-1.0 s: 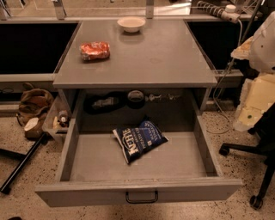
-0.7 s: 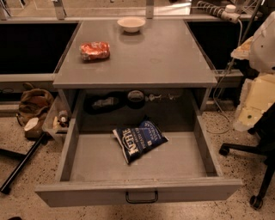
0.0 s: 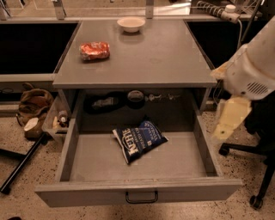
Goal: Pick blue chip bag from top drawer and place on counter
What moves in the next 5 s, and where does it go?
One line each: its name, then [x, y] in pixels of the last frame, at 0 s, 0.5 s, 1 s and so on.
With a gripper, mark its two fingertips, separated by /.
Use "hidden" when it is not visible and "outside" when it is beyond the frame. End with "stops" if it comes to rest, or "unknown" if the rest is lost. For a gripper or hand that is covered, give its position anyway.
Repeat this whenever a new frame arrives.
blue chip bag: [140, 140] [140, 140] [140, 140] [140, 140] [140, 140] [140, 140] [139, 141] [138, 143] [137, 145] [137, 140] [137, 136]
robot gripper: [216, 140]/[211, 74] [186, 154]/[183, 95] [177, 158]/[175, 101] [163, 160]/[164, 107] [148, 156]/[153, 107] [146, 158]/[150, 109] [141, 158]/[143, 115] [134, 157]/[134, 124] [127, 156]/[125, 133] [128, 145]/[127, 129] [129, 133]/[129, 124]

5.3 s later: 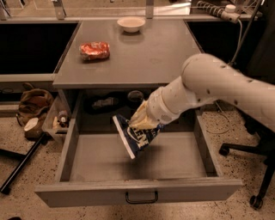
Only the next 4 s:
blue chip bag: [137, 132] [130, 99] [120, 67] [123, 63] [127, 58] [126, 62] [126, 64] [126, 64] [130, 61]
robot gripper: [130, 126]/[130, 122] [121, 91]/[121, 86] [109, 61]/[109, 54] [113, 57]/[114, 50] [117, 53]/[118, 47] [117, 59]/[118, 53] [118, 61]/[118, 56] [117, 63]/[118, 55] [120, 73]/[122, 44]

